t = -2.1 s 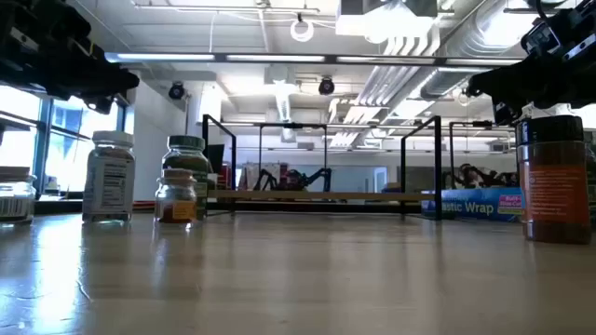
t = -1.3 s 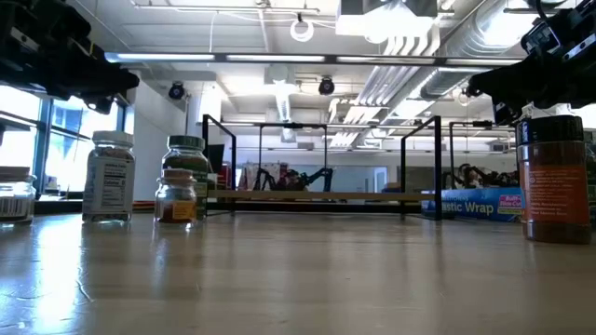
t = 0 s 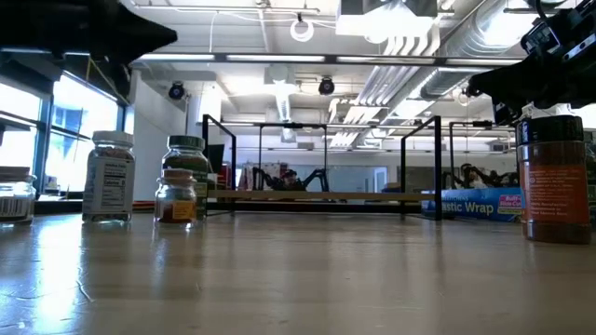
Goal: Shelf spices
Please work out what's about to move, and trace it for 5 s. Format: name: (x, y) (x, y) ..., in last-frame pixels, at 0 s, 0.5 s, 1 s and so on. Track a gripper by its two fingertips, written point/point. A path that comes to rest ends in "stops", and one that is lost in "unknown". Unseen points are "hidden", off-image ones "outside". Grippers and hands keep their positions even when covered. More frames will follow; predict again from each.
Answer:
green-lidded herb jar: (185, 178) (185, 178) (185, 178) (185, 178) (184, 178) (182, 178) (233, 148) (297, 112) (281, 149) (273, 161) (268, 168)
robot's left gripper: (180, 37)/(180, 37) (195, 88)/(195, 78) (192, 141)/(213, 129) (191, 136)/(214, 123) (175, 147)/(199, 141) (177, 157)/(199, 155) (238, 110)/(248, 100) (300, 97)/(298, 96) (282, 142)/(278, 140) (274, 157)/(270, 155) (270, 160)/(263, 160)

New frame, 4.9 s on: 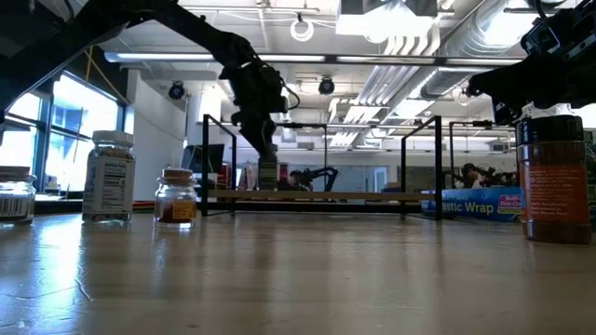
robot's left gripper: (272, 159)/(266, 158) (272, 160)/(265, 160) (271, 159)/(269, 159) (271, 160)/(270, 159) (268, 160)/(268, 158) (268, 160)/(270, 158) (267, 161)/(269, 158) (267, 144)/(269, 142) (258, 61)/(259, 49) outside outside

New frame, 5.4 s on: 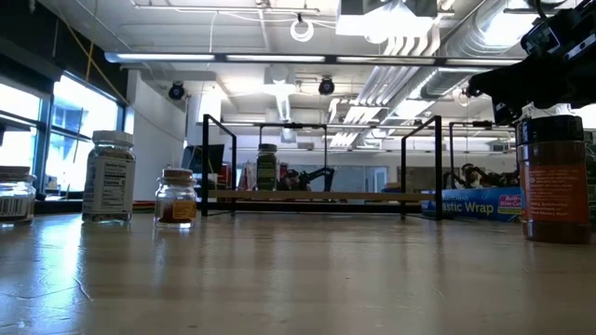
green-labelled glass spice jar: hidden hidden hidden hidden hidden (257, 54) (260, 139) (262, 163) stops
robot's left gripper: outside outside outside outside outside (256, 43)/(255, 26) (263, 129)/(261, 127) (265, 146)/(263, 147) (268, 144)/(266, 147) stops

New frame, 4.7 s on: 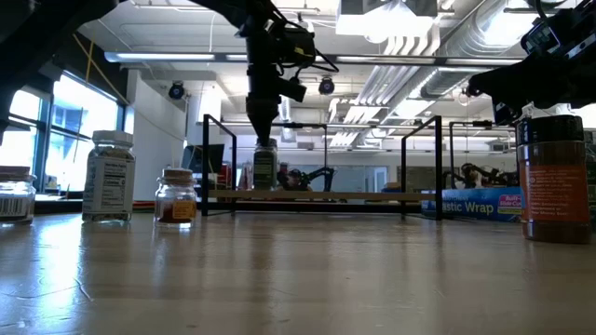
robot's left gripper: (267, 140)/(266, 146) (265, 140)/(265, 147) (261, 140)/(261, 147) (261, 142)/(263, 147) (262, 143)/(263, 146) (250, 130)/(251, 133) (274, 128)/(275, 128) (268, 151)/(268, 152) (263, 149)/(263, 150) (254, 148)/(253, 149) (241, 154)/(242, 154)

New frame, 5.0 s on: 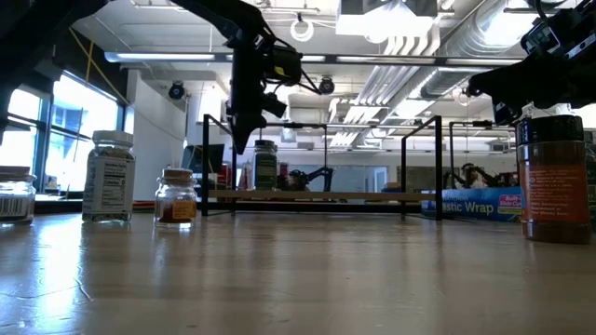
robot's left gripper: (241, 154)/(242, 154) (251, 153)/(251, 154) (245, 132)/(245, 133) (253, 140)/(267, 139) (255, 141)/(270, 142) (259, 138)/(276, 138) (262, 123)/(279, 124) (300, 146)/(309, 147) (288, 164)/(293, 167) (297, 135)/(301, 138) (236, 24)/(241, 21)

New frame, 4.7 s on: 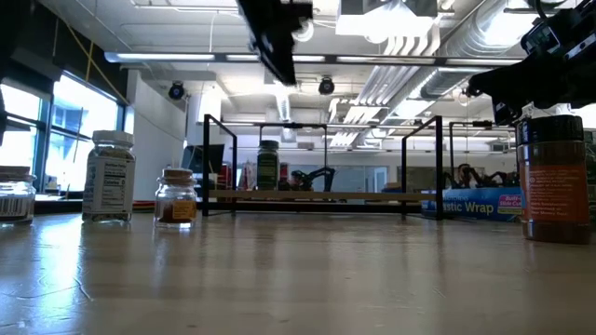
robot's left gripper: (290, 84)/(294, 85) (195, 29)/(200, 23) (165, 45)/(168, 40) (177, 23)/(180, 18) (177, 32)/(179, 27) (177, 32)/(179, 27) (180, 35)/(182, 30) (181, 36)/(183, 32) (181, 36)/(183, 32) (181, 37)/(183, 32) (183, 47)/(185, 44)
robot's right gripper: (471, 82)/(471, 82) (471, 82)/(471, 82) (465, 55)/(465, 55) (371, 34)/(371, 34) (290, 112)/(290, 112) (280, 164)/(280, 164) (279, 171)/(279, 171) (268, 162)/(268, 162) (267, 166)/(267, 166) (283, 154)/(283, 154) (381, 88)/(381, 88)

